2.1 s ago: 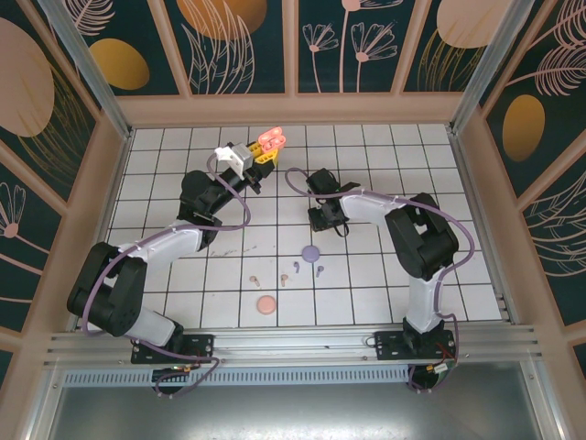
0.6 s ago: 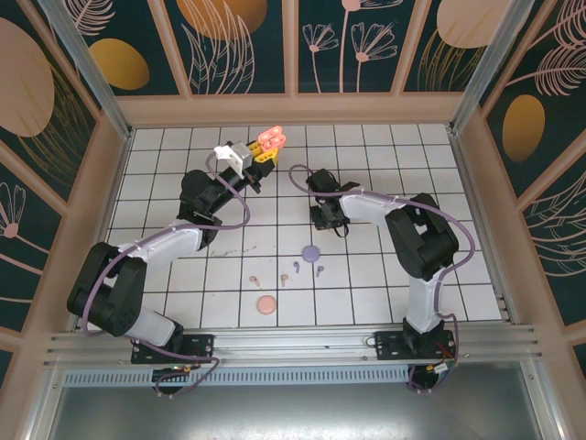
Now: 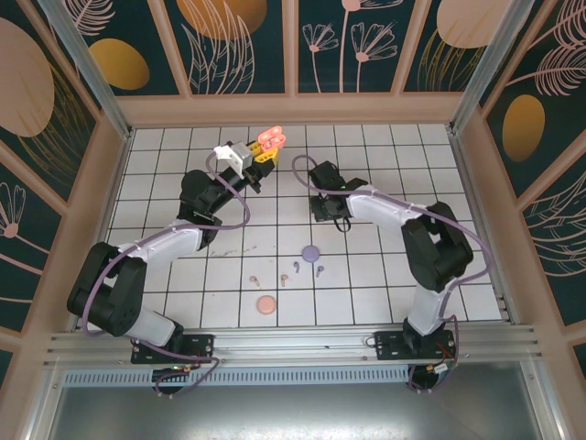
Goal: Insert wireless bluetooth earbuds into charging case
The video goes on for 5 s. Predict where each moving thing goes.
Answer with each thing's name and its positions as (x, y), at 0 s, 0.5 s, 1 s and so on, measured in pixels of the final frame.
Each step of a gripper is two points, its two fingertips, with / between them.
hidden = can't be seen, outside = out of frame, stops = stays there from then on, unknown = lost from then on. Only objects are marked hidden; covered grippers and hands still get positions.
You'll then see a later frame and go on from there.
coral rectangular charging case: (272, 139) (275, 136) (280, 134) (287, 132) stops
coral earbud: hidden hidden hidden (294, 124) (291, 128) (288, 132) (289, 133) (288, 135) (286, 136) stops
robot's left gripper: (272, 143)/(276, 147) (275, 139)/(278, 143) (283, 138)/(286, 142) (287, 136)/(290, 141) stops
robot's right gripper: (320, 211)/(325, 209) (318, 151)/(324, 150) (311, 109)/(318, 106) (298, 112)/(304, 109) (295, 120)/(300, 117) (294, 121)/(299, 119) (295, 123)/(300, 120) (292, 127)/(296, 124) (290, 131)/(295, 127) (287, 133)/(296, 127) (289, 138)/(301, 131)

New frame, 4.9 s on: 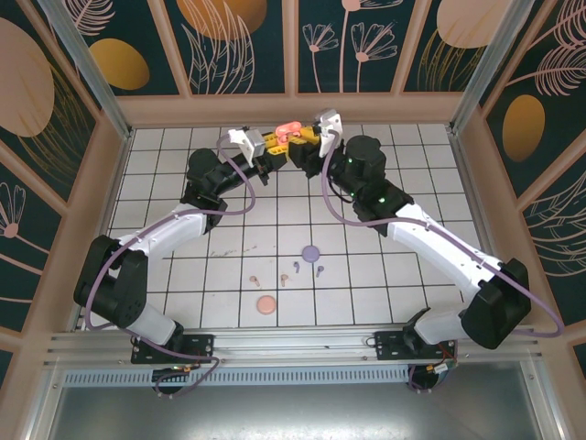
coral rectangular charging case: (289, 133) (288, 132) (287, 139) (294, 152) (296, 156) (296, 156) (300, 164) (298, 176) (294, 182) stops
coral earbud: (285, 138) (284, 138) (283, 145) (289, 156) (291, 159) hidden hidden hidden hidden hidden hidden
robot's left gripper: (288, 137)/(291, 142) (288, 136)/(291, 141) (288, 143)/(291, 147) (293, 155)/(296, 160) (295, 160)/(297, 164) (297, 151)/(299, 156) (301, 168)/(304, 169) (298, 178)/(302, 178) (283, 182)/(298, 183) (260, 158)/(288, 161) (232, 134)/(264, 132)
robot's right gripper: (289, 137)/(300, 130) (289, 146)/(307, 135) (315, 112)/(328, 107) (293, 91)/(293, 91) (285, 140)/(286, 140) (315, 141)/(315, 141) (333, 179)/(342, 181) (325, 180)/(341, 184) (327, 176)/(346, 180) (327, 173)/(353, 178) (342, 183)/(376, 192)

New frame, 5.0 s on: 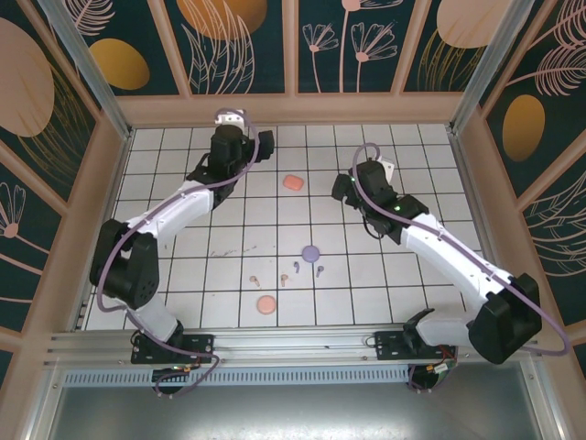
robot's left gripper: (232, 134)/(265, 132) (200, 144)/(234, 134) (188, 152)/(221, 139) (182, 167)/(211, 152) (178, 165)/(207, 150) (176, 165)/(205, 149) (176, 165)/(205, 150) (176, 165)/(205, 149) (177, 158)/(206, 142) (193, 169)/(221, 160) (229, 185)/(247, 186)
robot's right gripper: (342, 183)/(376, 192) (325, 213)/(358, 217) (290, 256)/(317, 256) (256, 288)/(284, 290) (254, 295)/(280, 299) (253, 301)/(276, 304) (252, 303)/(273, 306) (255, 302)/(270, 303) (257, 268)/(272, 271) (296, 199)/(309, 205) (290, 174)/(301, 181)

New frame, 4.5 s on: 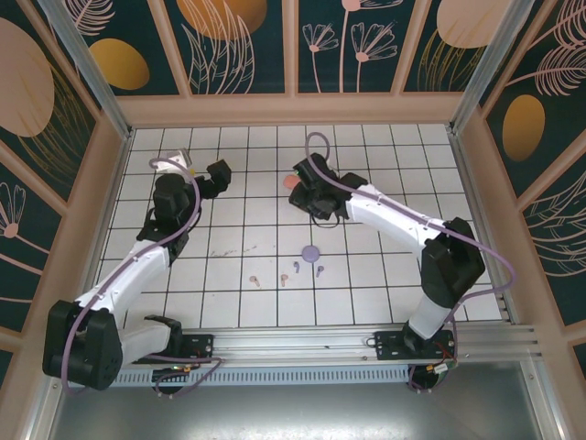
round pink charging case: hidden hidden (262, 182) (259, 183) (255, 179) (255, 173) (257, 172) (258, 181) (259, 181) (259, 181) (264, 182)
robot's left gripper: (194, 170)/(221, 160) (230, 185)/(247, 186) (245, 191)/(255, 194) (251, 190)/(257, 192) (250, 186)/(254, 188) (250, 180)/(255, 182) (252, 177)/(258, 181) (249, 176)/(257, 179) (256, 177)/(260, 180) (257, 178)/(260, 180) (262, 180)/(265, 182)
robot's right gripper: (296, 199)/(309, 204) (289, 174)/(300, 181) (264, 177)/(274, 185) (250, 177)/(260, 185) (249, 173)/(258, 181) (249, 166)/(257, 175) (252, 165)/(260, 174) (251, 174)/(259, 183) (252, 173)/(261, 183) (252, 172)/(262, 184) (298, 141)/(314, 152)

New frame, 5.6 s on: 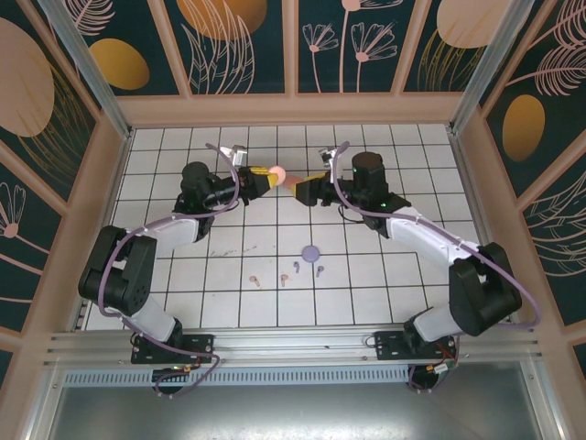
round pink charging case: (277, 175) (277, 177) (277, 177) (276, 177) (276, 178) (277, 177) (277, 177) (277, 176) (280, 170) (287, 157) (293, 156)
robot's left gripper: (275, 172)/(277, 175) (276, 175)/(278, 177) (275, 175)/(276, 178) (275, 176)/(276, 179) (275, 176)/(276, 178) (276, 176)/(278, 179) (276, 176)/(278, 179) (277, 175)/(278, 178) (276, 174)/(278, 177) (270, 164)/(280, 175) (269, 145)/(282, 159)
robot's right gripper: (292, 187)/(304, 179) (279, 183)/(290, 175) (294, 175)/(302, 172) (287, 181)/(293, 176) (284, 179)/(289, 176) (282, 175)/(286, 173) (282, 182)/(286, 180) (281, 176)/(284, 174) (282, 175)/(283, 175) (290, 158)/(290, 158) (302, 152)/(302, 152)

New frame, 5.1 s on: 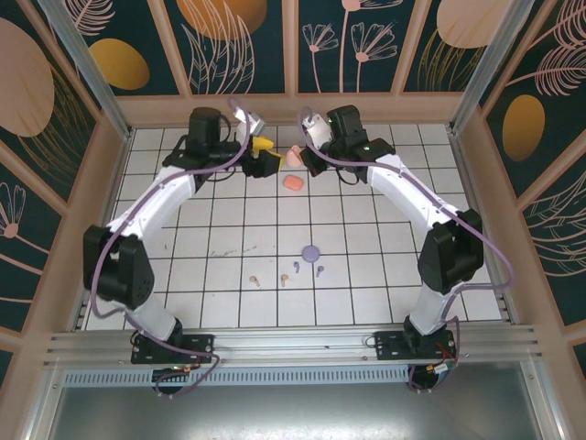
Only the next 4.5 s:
round pink charging case: (294, 157) (294, 166) (288, 169) (284, 171) (284, 171) (284, 172) (284, 172) (274, 161) (239, 138) (208, 125)
robot's left gripper: (273, 145)/(285, 158) (280, 173)/(285, 181) (283, 168)/(288, 176) (283, 168)/(286, 174) (283, 169)/(287, 177) (283, 172)/(285, 176) (284, 173)/(286, 175) (272, 164)/(274, 167) (241, 139)/(245, 142) (204, 126)/(210, 127)
robot's right gripper: (302, 154)/(303, 154) (302, 162)/(302, 162) (294, 167)/(294, 166) (290, 167)/(290, 167) (290, 168)/(290, 167) (291, 166)/(291, 166) (291, 166)/(292, 164) (296, 162)/(310, 150) (285, 213)/(301, 208) (255, 275)/(268, 267)

